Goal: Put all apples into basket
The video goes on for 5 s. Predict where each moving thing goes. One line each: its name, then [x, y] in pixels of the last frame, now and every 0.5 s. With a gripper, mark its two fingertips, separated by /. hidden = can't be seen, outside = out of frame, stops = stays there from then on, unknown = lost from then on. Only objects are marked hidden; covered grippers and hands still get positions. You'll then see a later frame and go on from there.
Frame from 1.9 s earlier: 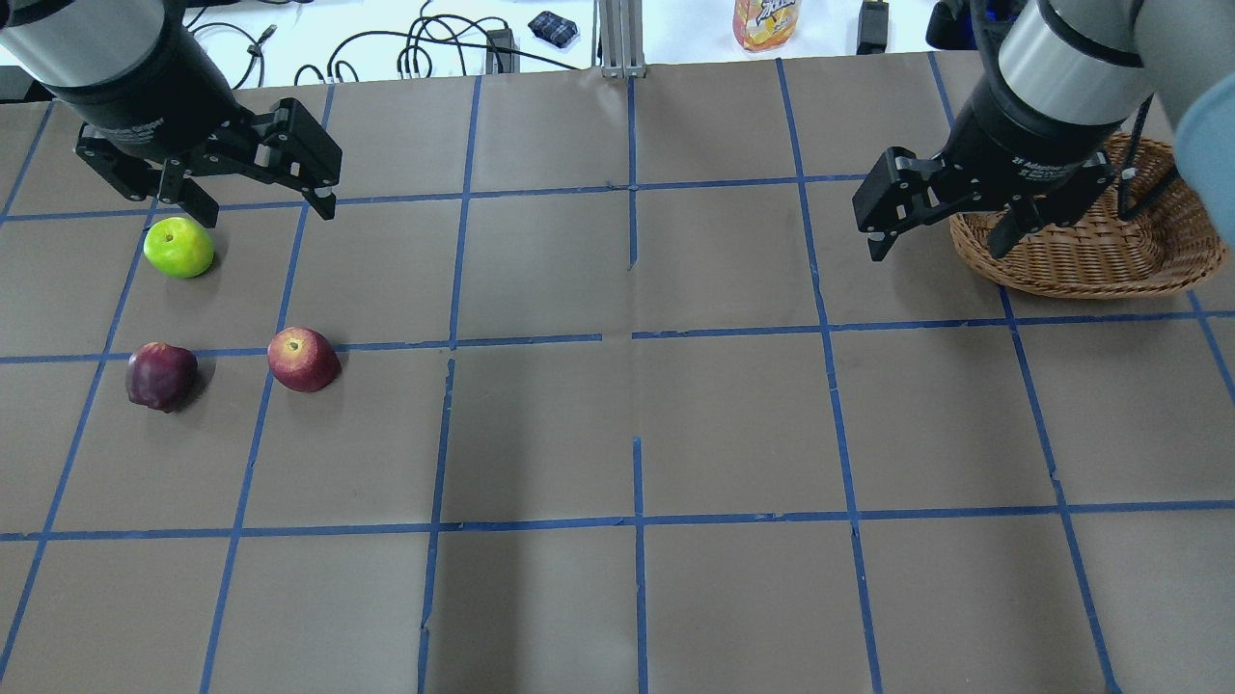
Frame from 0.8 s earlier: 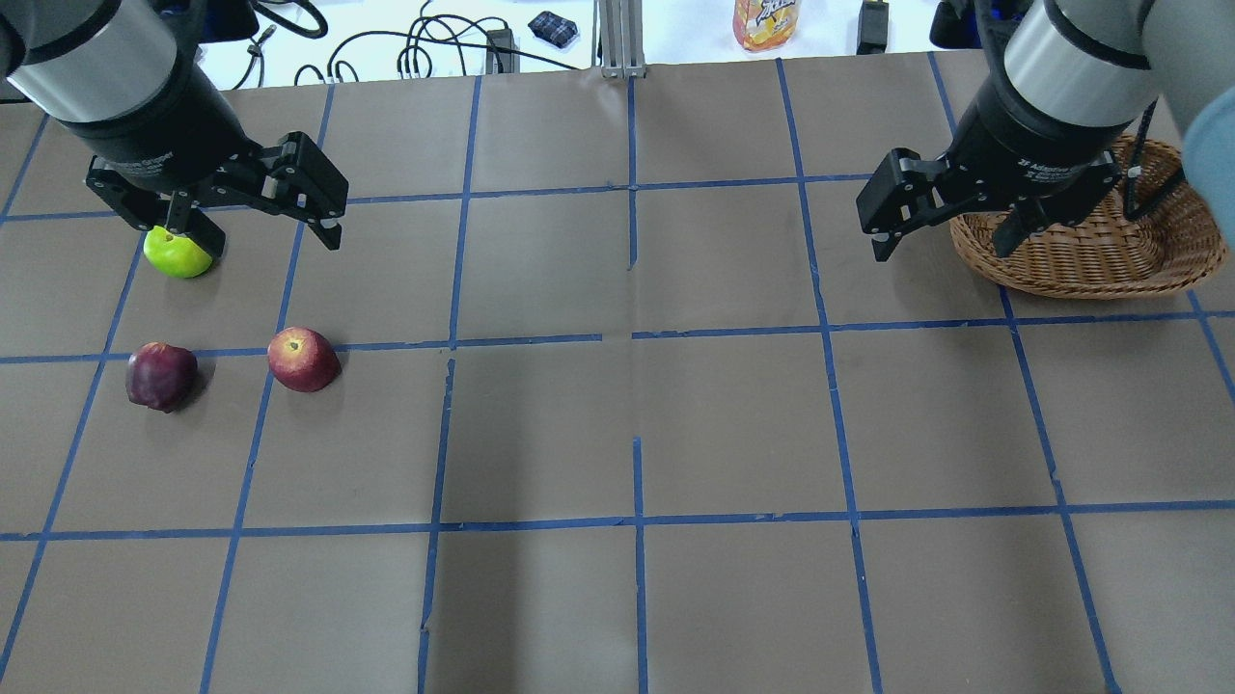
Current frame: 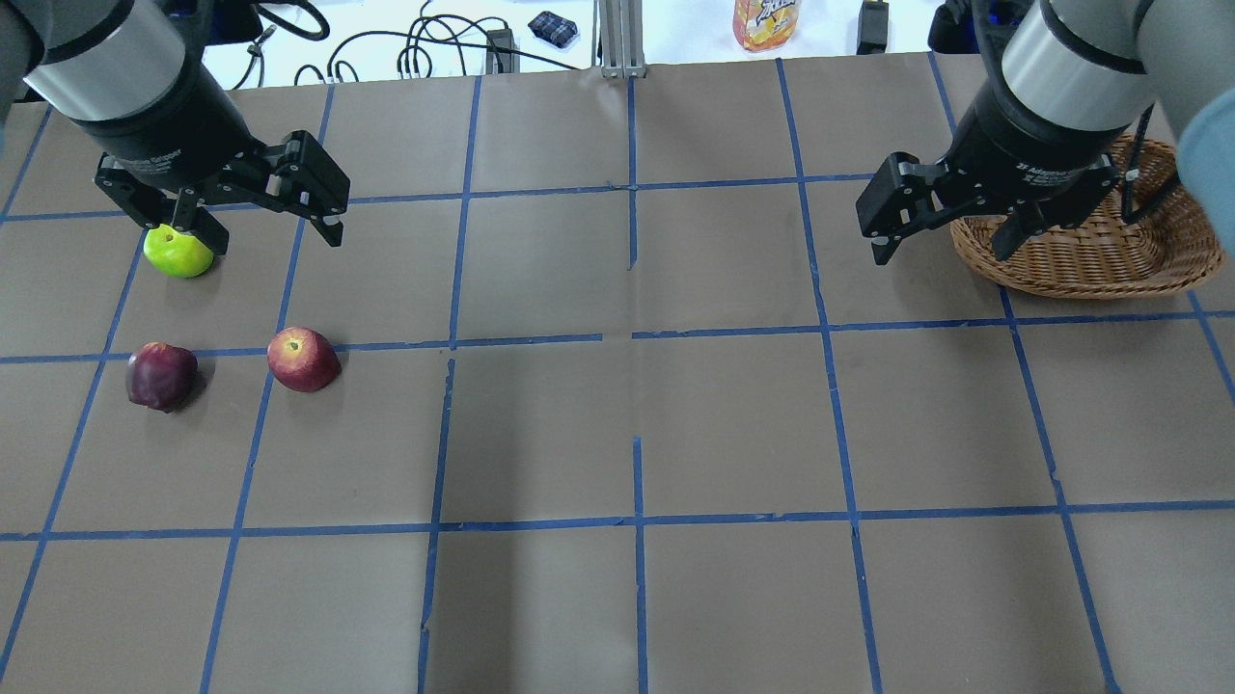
red apple: [303, 359] [303, 359] [303, 359] [303, 359] [303, 359] [303, 359] [303, 359] [303, 359] [313, 360] [339, 336] [477, 307]
robot's left gripper: [230, 246]/[335, 239] [227, 244]/[331, 236] [228, 247]/[331, 239] [153, 254]/[252, 241] [161, 276]/[241, 257] [214, 298]/[284, 282] [259, 326]/[325, 309] [283, 351]/[347, 334] [285, 357]/[339, 345] [318, 329]/[367, 319] [454, 302]/[502, 288]

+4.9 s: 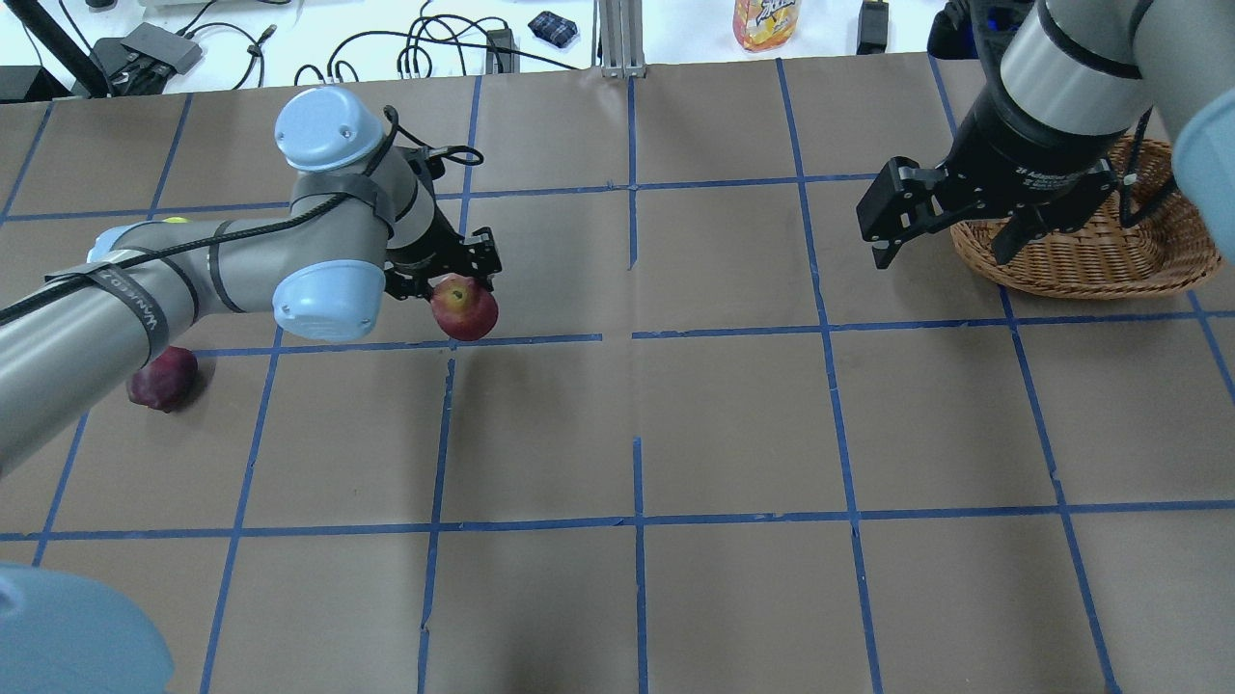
red apple: [463, 307] [542, 308] [602, 318] [627, 328] [627, 328] [627, 328] [627, 328] [627, 328] [628, 325] [630, 316] [632, 308]
dark purple apple: [162, 376] [162, 376] hidden hidden [162, 376] [162, 376] [162, 376] [162, 376] [162, 371] [162, 359] [162, 346]
robot's left gripper: [436, 303]/[484, 289] [521, 302]/[568, 285] [584, 316]/[629, 295] [595, 321]/[653, 296] [455, 229]/[522, 209] [211, 246]/[282, 238] [91, 315]/[160, 317] [116, 344]/[178, 345] [129, 361]/[189, 361] [144, 381]/[203, 380] [140, 364]/[193, 363]
robot's right gripper: [883, 259]/[992, 255] [883, 258]/[992, 255] [885, 258]/[994, 254] [886, 256]/[995, 253] [876, 257]/[983, 255] [786, 262]/[881, 265] [650, 275]/[732, 285] [600, 293]/[673, 307] [594, 300]/[662, 314] [597, 313]/[662, 325] [605, 307]/[658, 317]

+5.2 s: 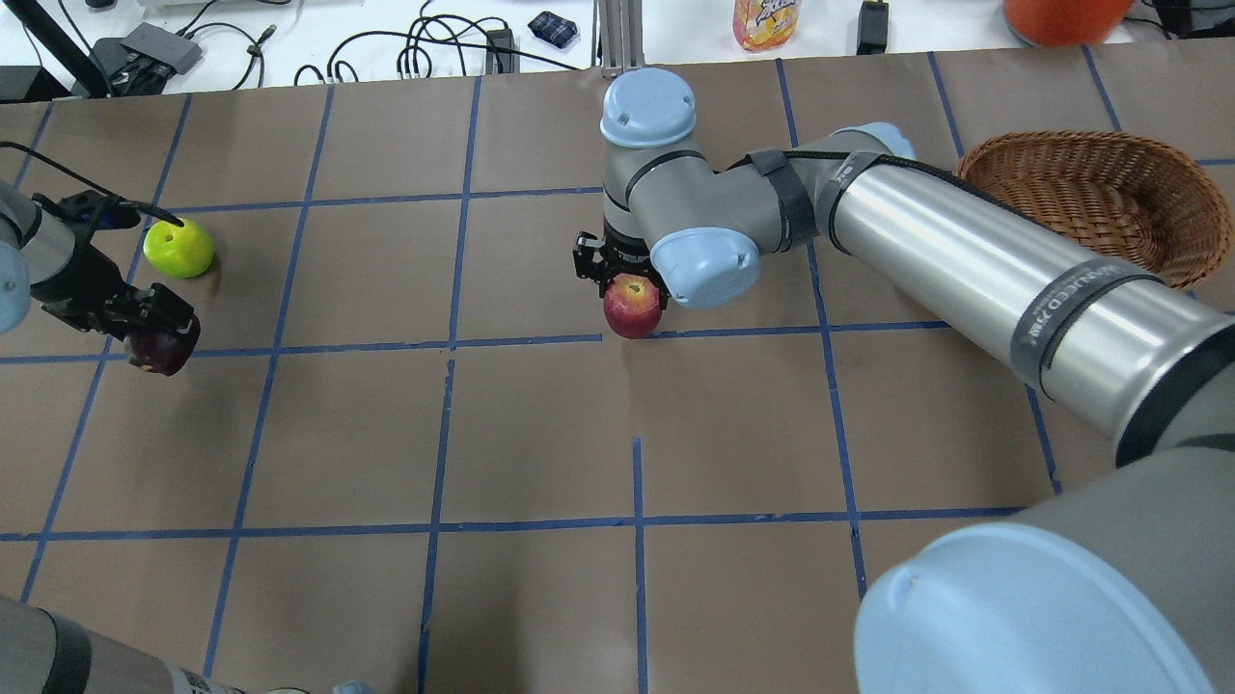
red apple: [633, 305] [812, 251] [988, 202] [1142, 201] [1150, 205] [1140, 216] [1134, 218] [1129, 220] [1129, 220] hidden [1129, 220]
dark purple apple: [162, 341] [322, 310] [476, 284] [584, 310] [616, 313] [621, 316] [616, 314] stops
robot's left gripper: [146, 340]/[200, 338] [283, 293]/[338, 280] [468, 292]/[524, 275] [563, 322]/[617, 302] [595, 325]/[648, 305] [595, 327]/[657, 304] [515, 248]/[578, 219] [308, 185]/[372, 168] [140, 172]/[209, 182] [125, 190]/[187, 197] [140, 217]/[199, 220]
robot's right gripper: [613, 289]/[667, 299] [745, 211]/[805, 222] [979, 195]/[1043, 193] [1116, 196]/[1177, 183] [1122, 202]/[1178, 187] [1112, 211]/[1173, 195] [1107, 199]/[1179, 181] [932, 179]/[1007, 159] [699, 231]/[774, 216] [614, 281]/[683, 261] [591, 301]/[655, 282]

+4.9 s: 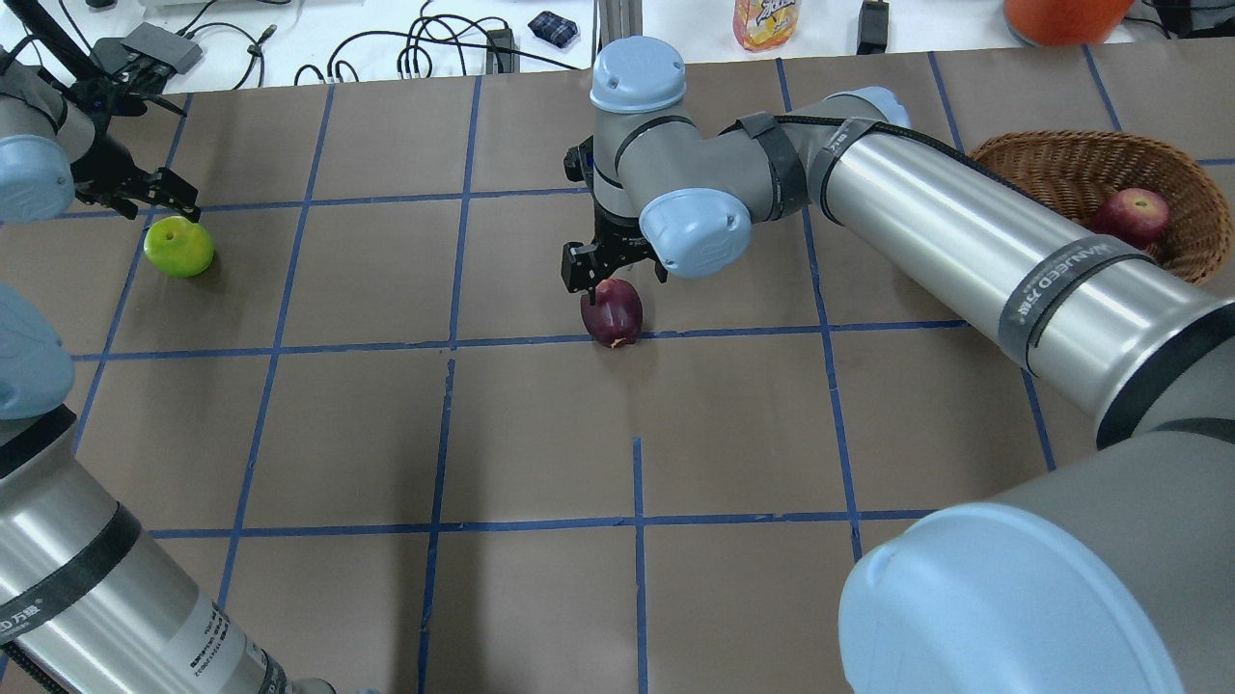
dark purple apple: [612, 312] [612, 312] [674, 281] [772, 232] [871, 182] [1025, 185] [1082, 204] [1079, 215] [1074, 224] stops
green apple: [179, 247] [179, 247] [218, 236] [280, 220] [341, 204] [500, 234] [601, 285] [628, 306] stops
robot's left gripper: [139, 215]/[197, 218] [153, 241]/[209, 239] [143, 257]/[196, 254] [147, 234]/[198, 229] [304, 214]/[361, 205] [483, 241]/[541, 227] [577, 302]/[632, 282] [612, 329]/[670, 307] [595, 298]/[662, 272] [477, 190]/[549, 158] [278, 136]/[362, 120]
robot's right gripper: [595, 298]/[660, 278] [577, 310]/[642, 295] [577, 312]/[638, 299] [613, 272]/[667, 262] [823, 170]/[886, 170] [999, 175]/[1063, 168] [1047, 199]/[1105, 188] [1045, 213]/[1101, 204] [1050, 213]/[1116, 203] [1059, 194]/[1131, 180] [908, 173]/[985, 155]

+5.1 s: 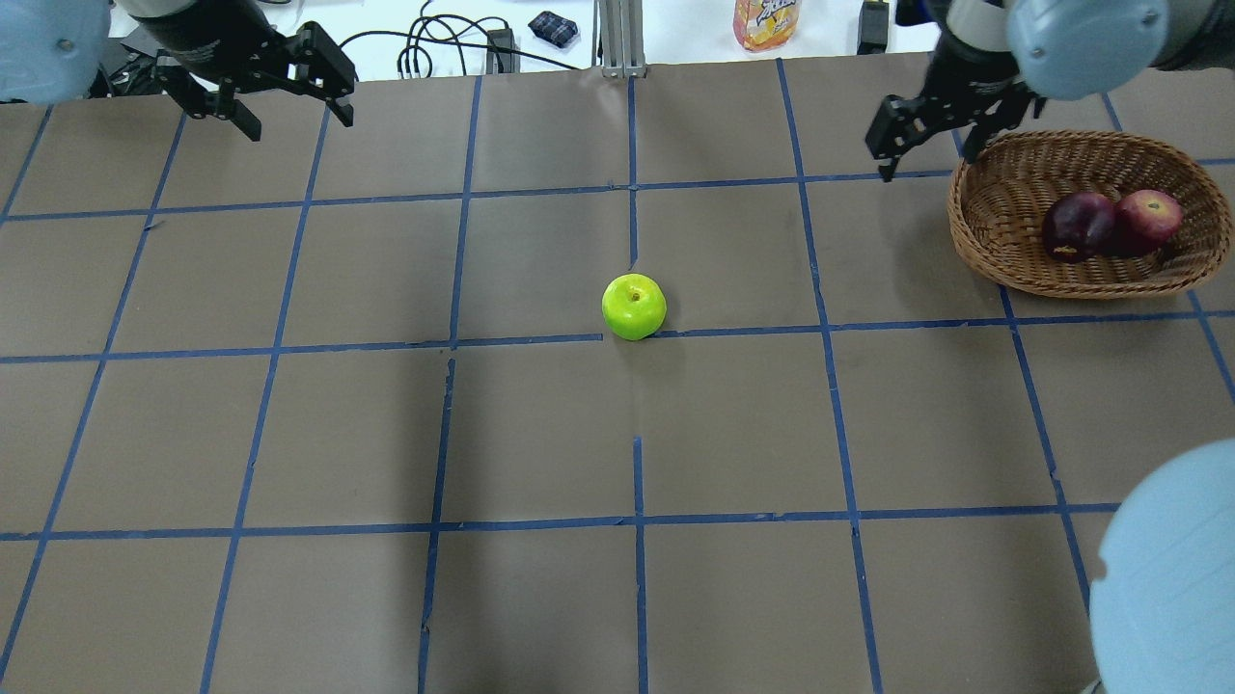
green apple: [633, 307] [633, 307] [633, 307] [633, 307] [633, 307] [640, 298] [708, 266] [913, 214] [1014, 204] [1028, 216] [1020, 227]
robot's left gripper: [265, 135]/[350, 122] [238, 152]/[328, 146] [271, 155]/[365, 146] [267, 153]/[361, 141] [222, 159]/[321, 148] [216, 172]/[317, 158] [216, 185]/[318, 171] [215, 186]/[316, 172] [216, 185]/[318, 171] [219, 192]/[320, 178] [223, 205]/[324, 190]
robot's right gripper: [882, 175]/[959, 159] [687, 219]/[763, 220] [606, 264]/[677, 270] [599, 286]/[667, 292] [602, 304]/[668, 309] [614, 294]/[674, 300] [723, 231]/[790, 241] [904, 195]/[979, 198] [986, 200]/[1056, 194] [992, 216]/[1060, 209] [1001, 196]/[1078, 186]

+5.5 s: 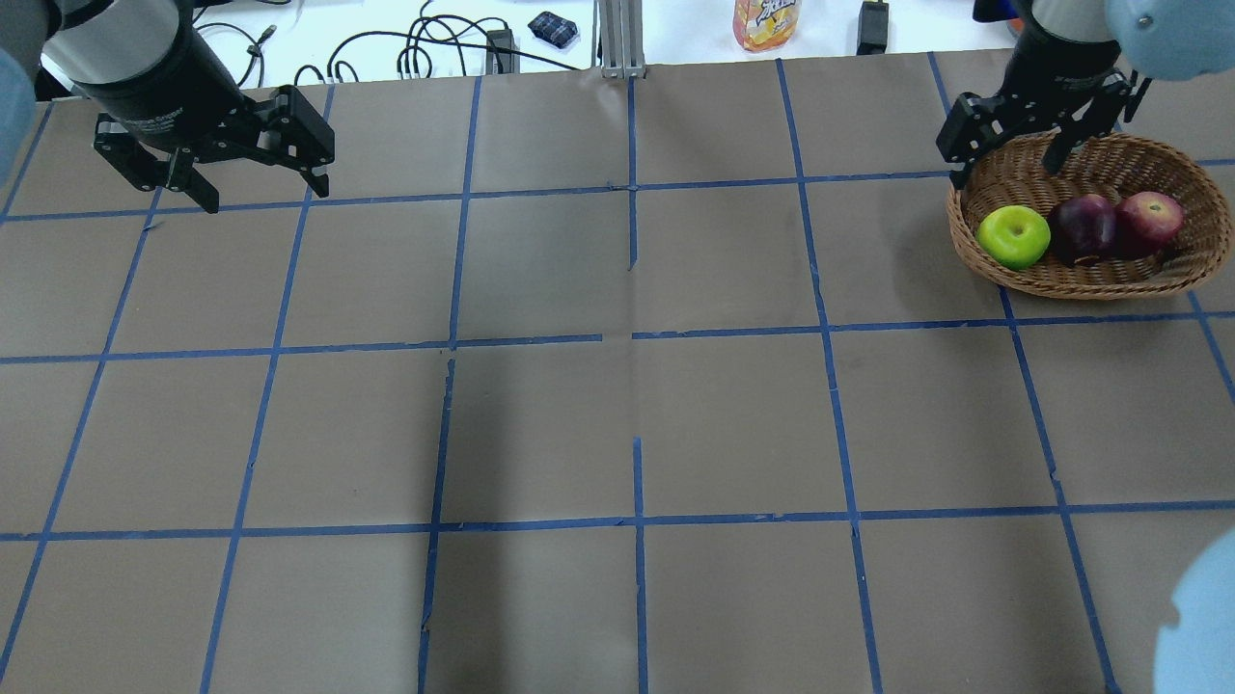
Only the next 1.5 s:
robot's right gripper: [929, 192]/[1019, 176] [902, 263]/[1007, 244] [891, 318]/[1000, 305] [885, 313]/[996, 308]

